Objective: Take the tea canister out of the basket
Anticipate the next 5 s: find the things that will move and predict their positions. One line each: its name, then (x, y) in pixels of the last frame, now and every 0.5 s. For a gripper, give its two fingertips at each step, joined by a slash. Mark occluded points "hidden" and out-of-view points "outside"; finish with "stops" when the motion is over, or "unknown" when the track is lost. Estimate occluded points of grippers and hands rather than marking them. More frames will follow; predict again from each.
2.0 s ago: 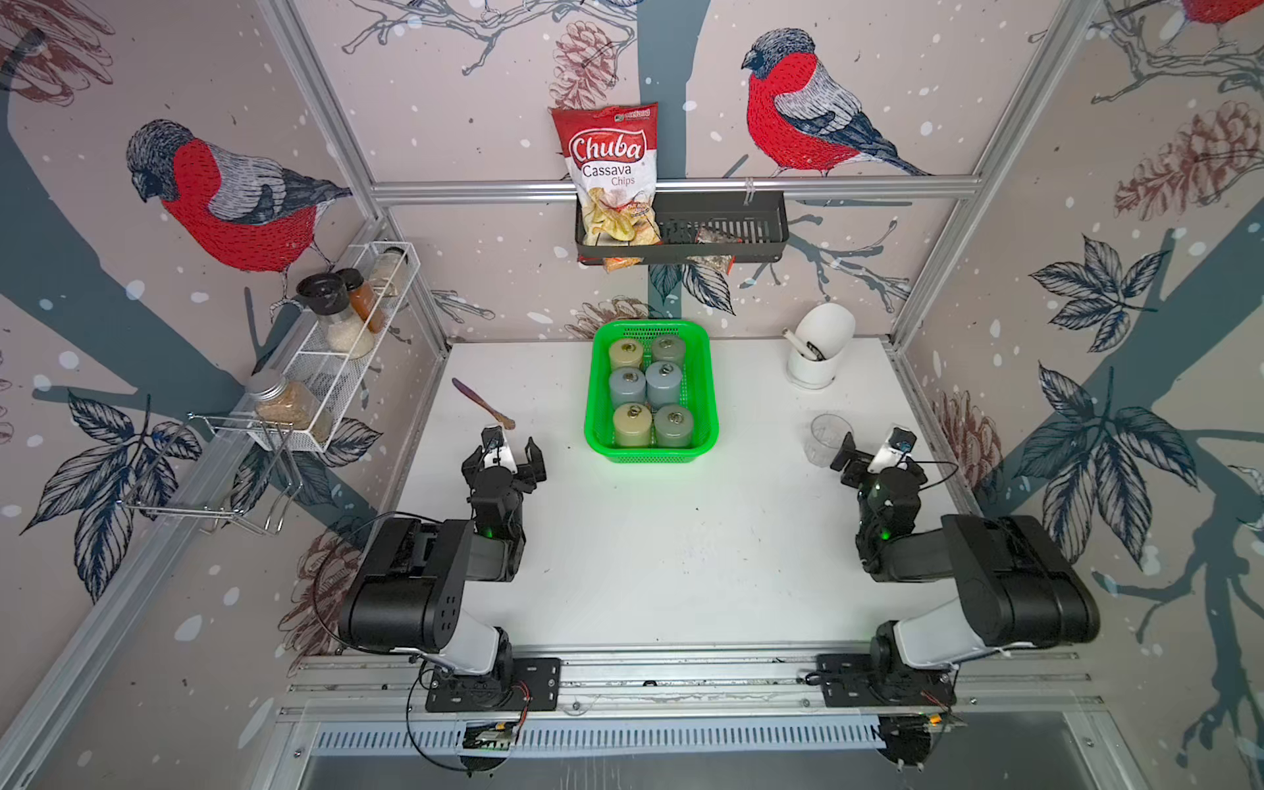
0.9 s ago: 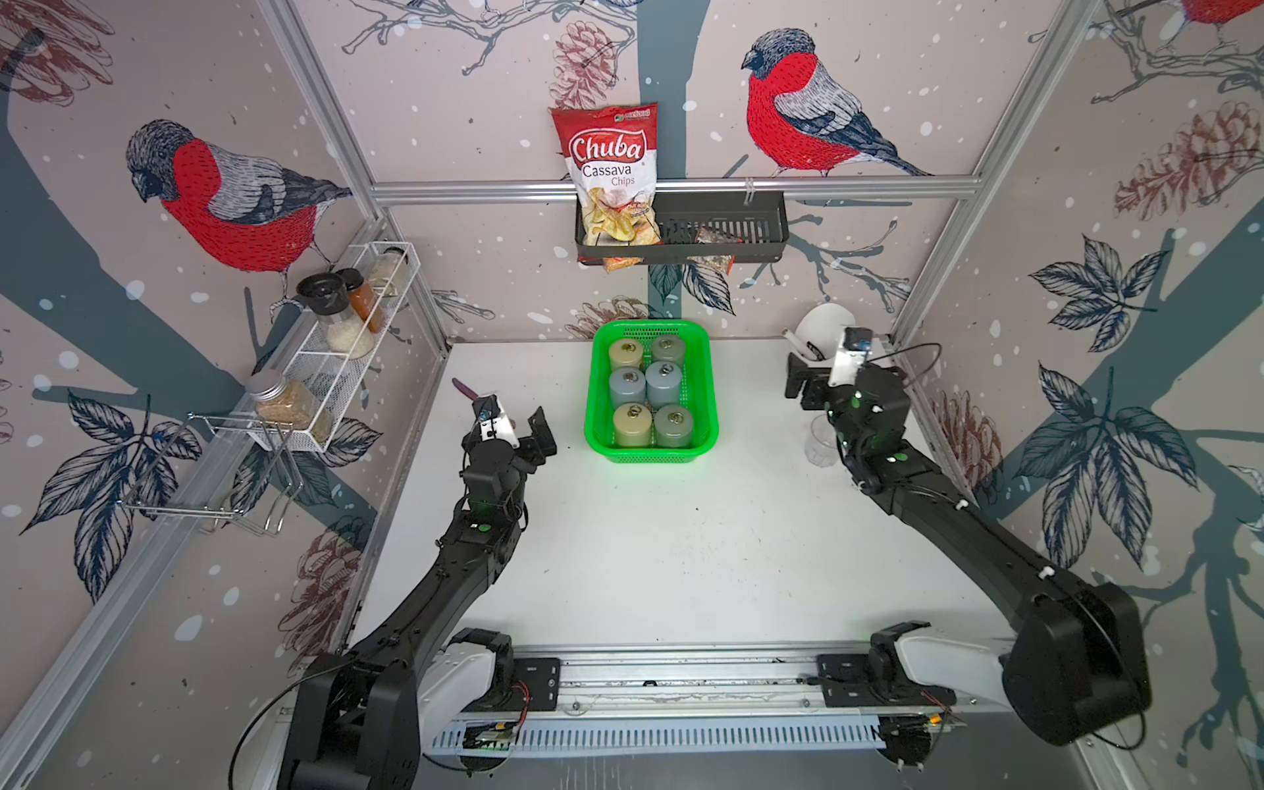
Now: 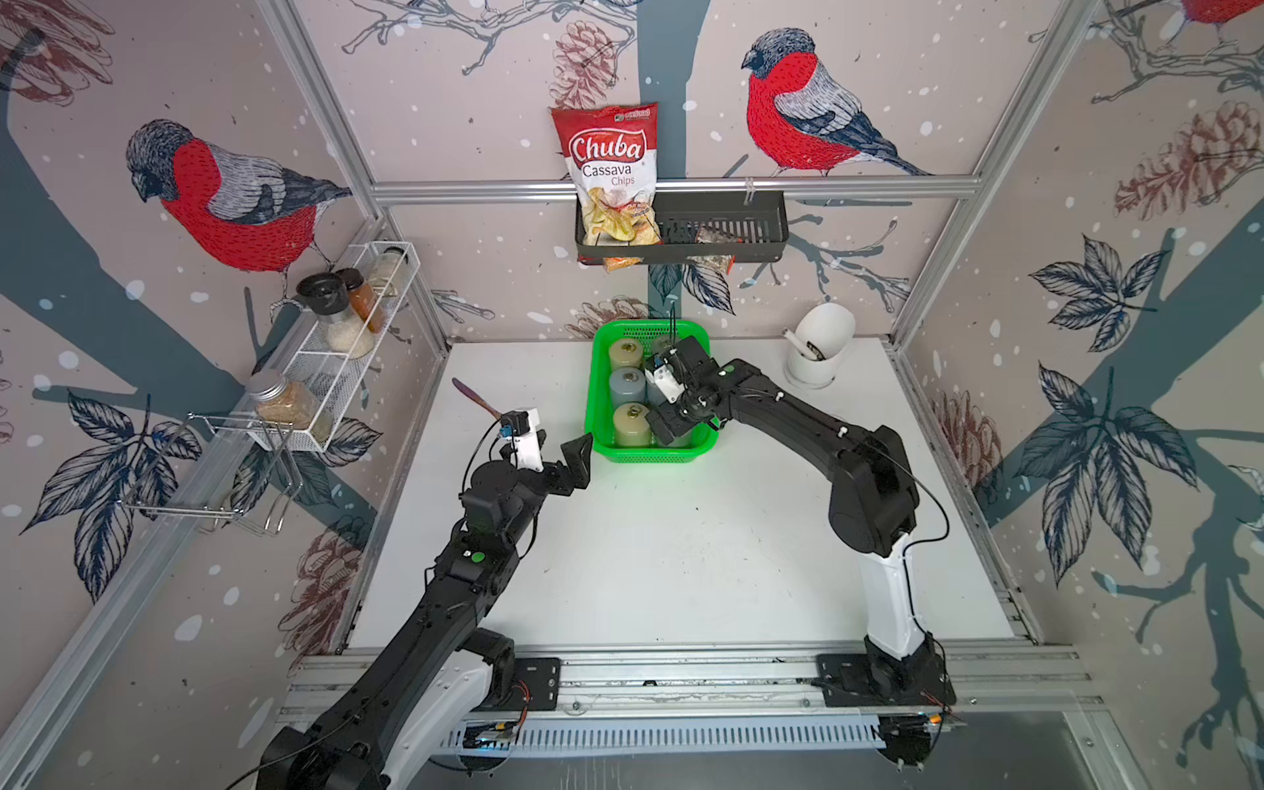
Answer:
grey-green tea canister: (673, 427) (673, 427) (673, 427) (673, 427) (673, 427) (673, 426) (673, 414) (673, 404) (725, 427) (751, 431) (746, 434)
robot's right gripper: (652, 431)/(688, 405) (656, 441)/(690, 415) (654, 439)/(687, 415) (657, 438)/(683, 418) (656, 438)/(684, 417) (657, 438)/(686, 417) (657, 421)/(688, 399) (650, 410)/(681, 382) (694, 444)/(727, 416) (740, 423)/(777, 407) (730, 436)/(766, 423)

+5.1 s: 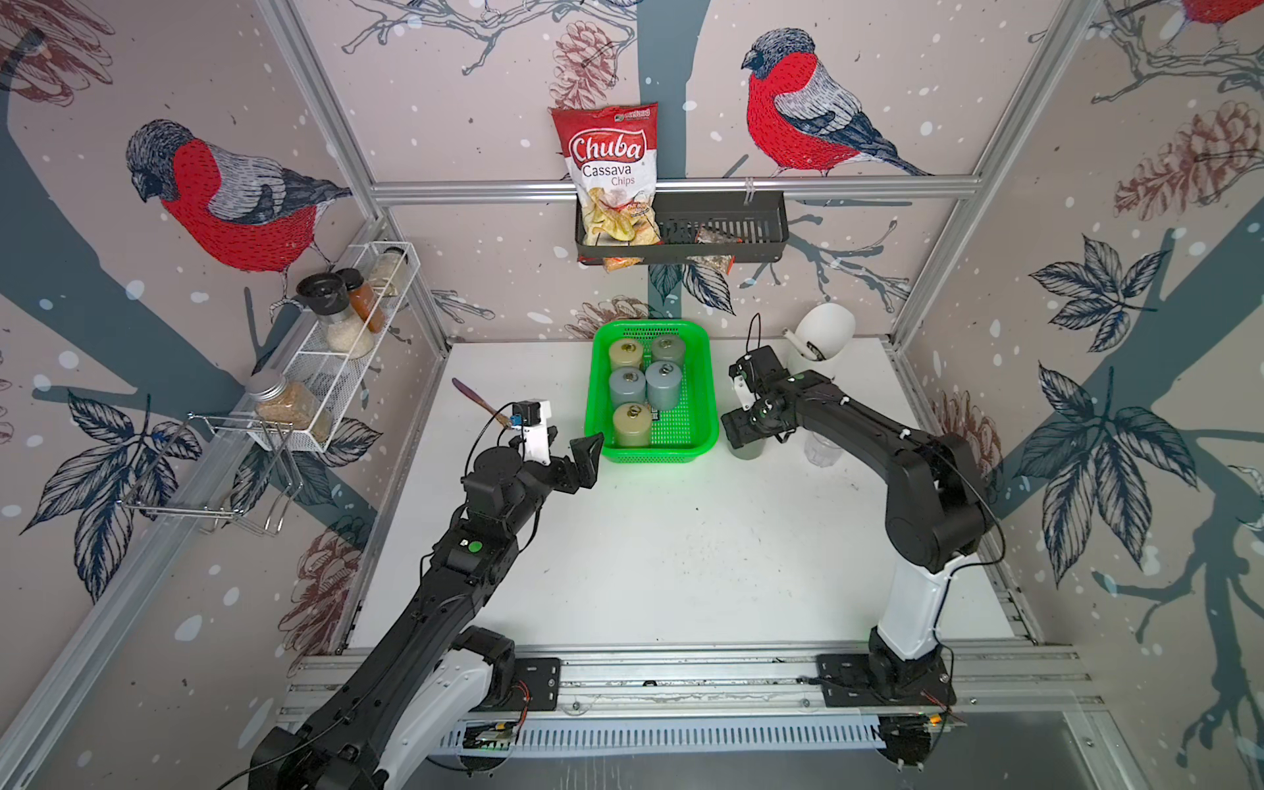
robot's right gripper: (729, 436)/(764, 423) (726, 437)/(761, 425) (725, 436)/(760, 424) (723, 437)/(763, 423) (723, 406)/(767, 390) (649, 402)/(689, 379) (618, 417)/(657, 396) (616, 428)/(654, 407) (613, 433)/(650, 413) stops

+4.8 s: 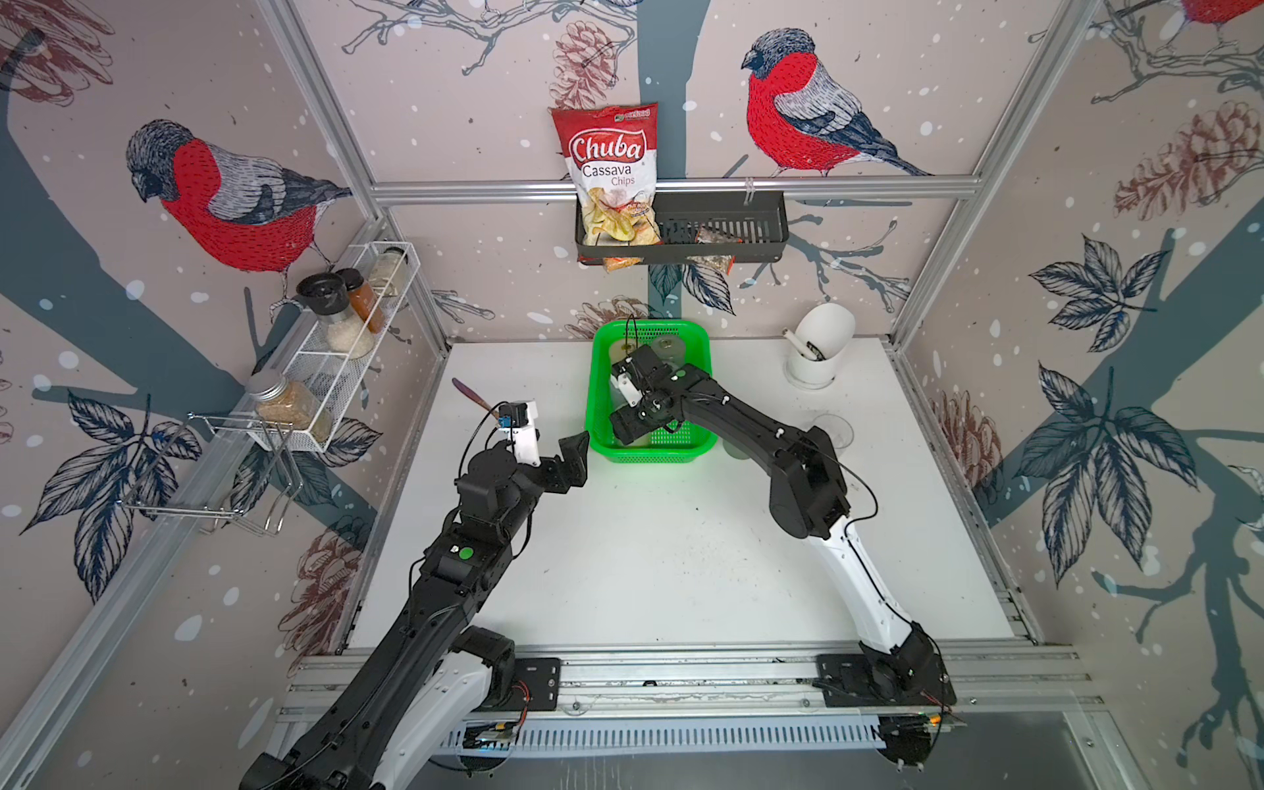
yellow tea canister: (632, 427) (632, 426) (641, 420) (696, 403) (766, 401) (796, 412) (791, 418) (790, 422) (788, 424) stops
robot's left gripper: (538, 432)/(586, 434) (538, 432)/(586, 434) (539, 432)/(587, 434) (554, 427)/(600, 431) (618, 431)/(661, 449) (644, 436)/(684, 459) stops
robot's right gripper: (614, 434)/(645, 417) (614, 434)/(646, 417) (618, 425)/(650, 407) (638, 393)/(674, 374) (750, 395)/(793, 387) (778, 406)/(820, 404) (771, 412)/(811, 410) (775, 417)/(816, 415) (772, 419)/(811, 417) (768, 422)/(807, 420) (768, 428)/(806, 426)

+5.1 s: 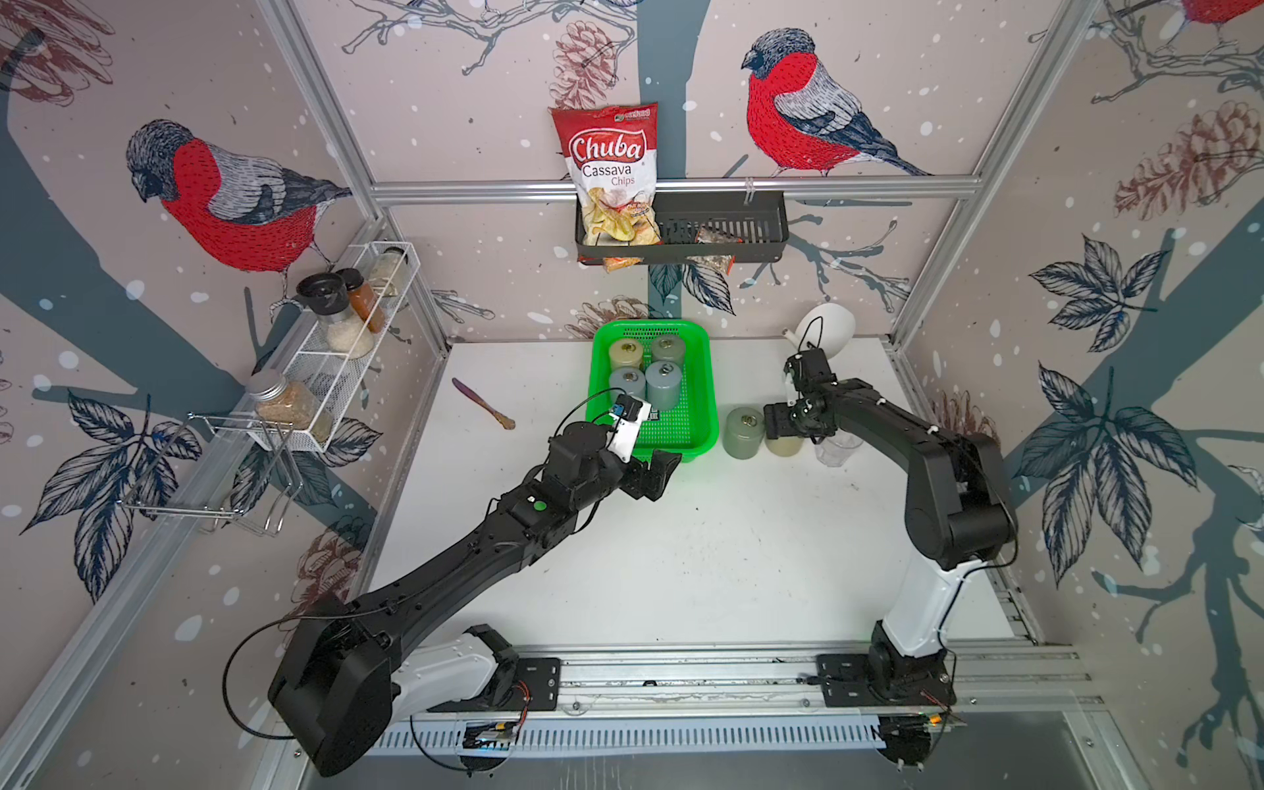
robot's left gripper: (639, 433)/(680, 457) (641, 436)/(681, 460) (624, 408)/(670, 427) (605, 345)/(651, 355) (607, 343)/(642, 368) (608, 365)/(636, 389) (611, 369)/(638, 393) stops
robot's right gripper: (768, 428)/(806, 426) (766, 427)/(809, 424) (765, 409)/(810, 406) (758, 392)/(805, 386) (752, 411)/(798, 405) (748, 419)/(793, 413) (746, 420)/(790, 414) (743, 421)/(787, 415) (739, 420)/(783, 414) stops

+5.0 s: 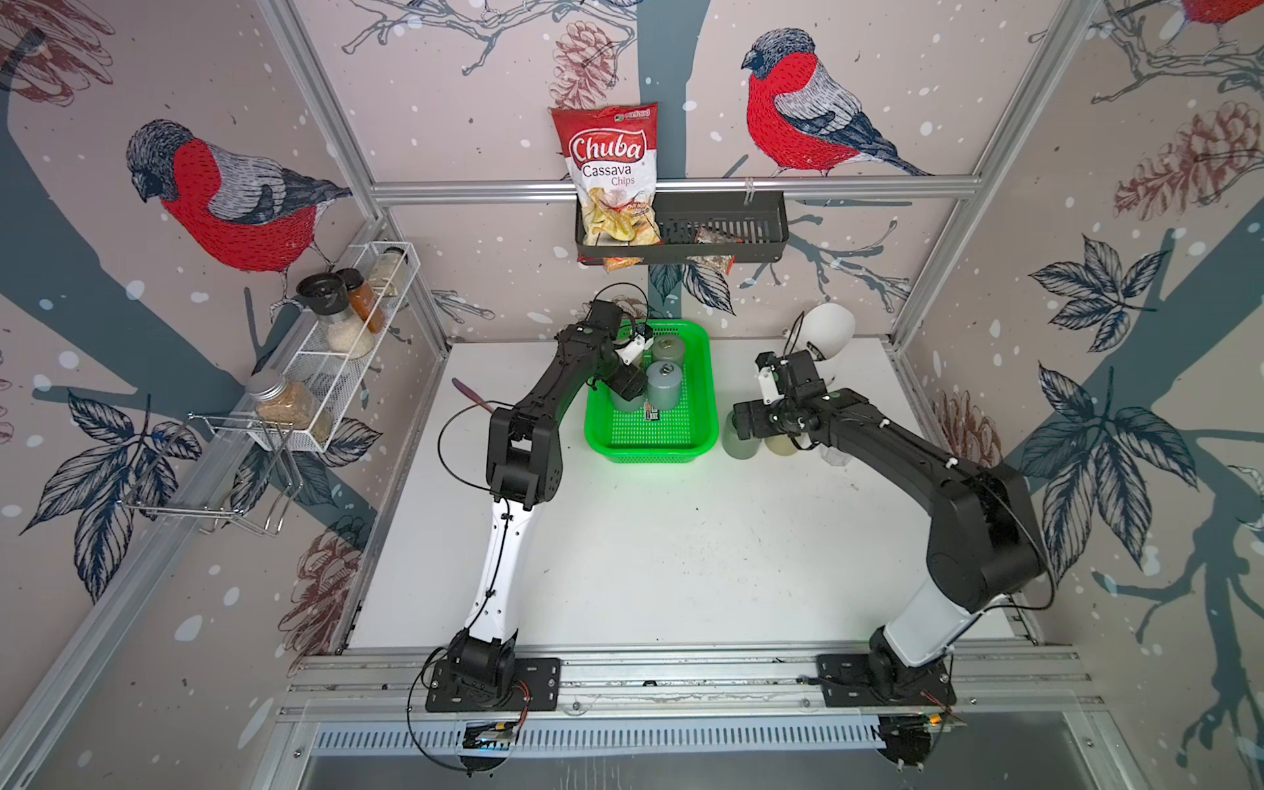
blue-grey tea canister: (628, 391) (622, 393) (661, 409) (699, 426) (735, 454) (750, 470) stops
robot's left gripper: (617, 371)/(642, 391) (609, 374)/(636, 394) (632, 366)/(659, 390) (684, 381)/(709, 411) (731, 425)/(754, 461) (743, 444)/(767, 478) stops
robot's right gripper: (733, 421)/(777, 414) (726, 428)/(768, 415) (712, 444)/(748, 418) (736, 421)/(781, 397) (814, 382)/(871, 380) (825, 384)/(881, 388) stops

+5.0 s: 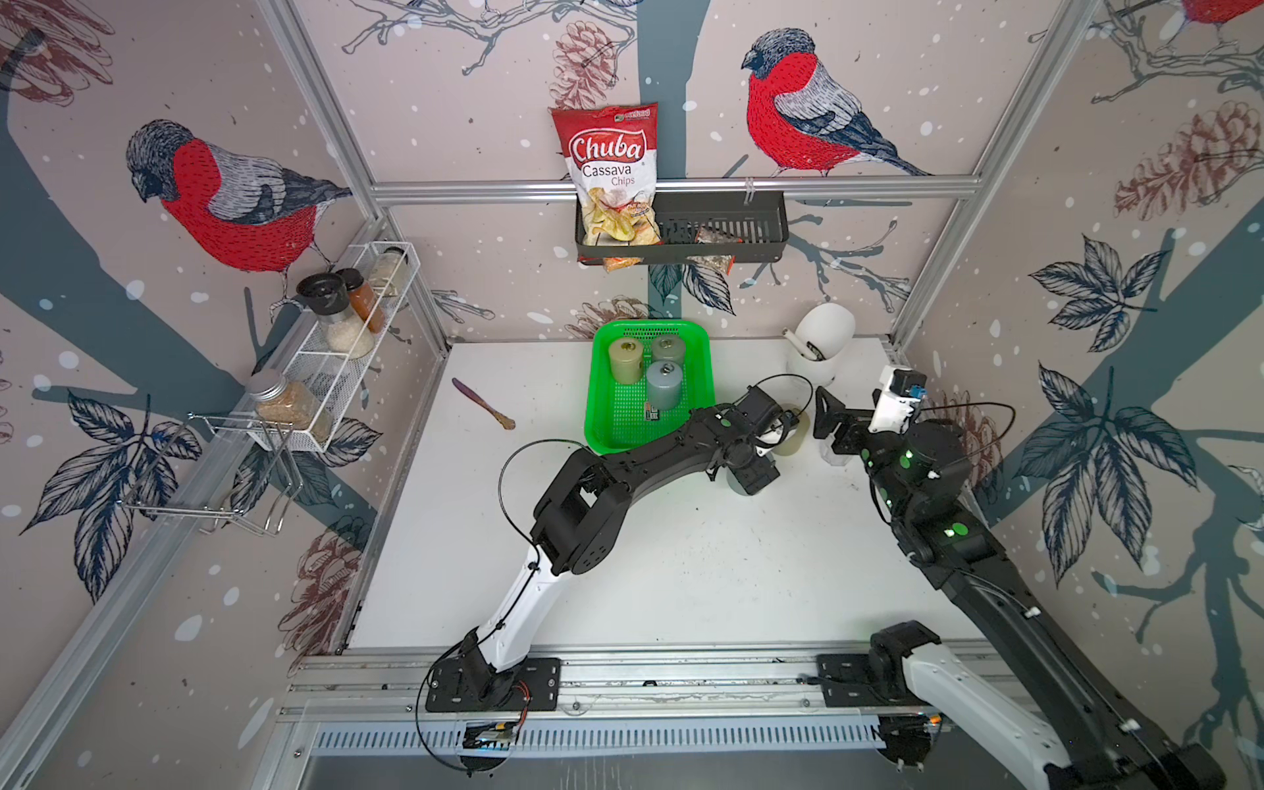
blue-grey tea canister: (664, 385) (664, 385) (664, 385) (664, 385) (664, 385) (664, 386) (666, 387) (666, 387) (665, 392) (674, 399) (700, 401)
robot's left gripper: (742, 448)/(766, 480) (743, 439)/(771, 476) (746, 398)/(780, 437) (651, 342)/(695, 355) (647, 347)/(688, 356) (647, 362)/(686, 370) (651, 374)/(689, 383) (655, 376)/(686, 384) (651, 380)/(684, 389) (659, 387)/(693, 401) (681, 377)/(718, 395)
robot's right gripper: (819, 389)/(874, 392) (818, 390)/(872, 392) (819, 390)/(874, 392) (810, 393)/(863, 393) (803, 391)/(856, 391) (799, 393)/(851, 393) (799, 394)/(851, 394) (798, 396)/(849, 396) (798, 396)/(850, 395) (790, 394)/(841, 390) (800, 399)/(853, 394)

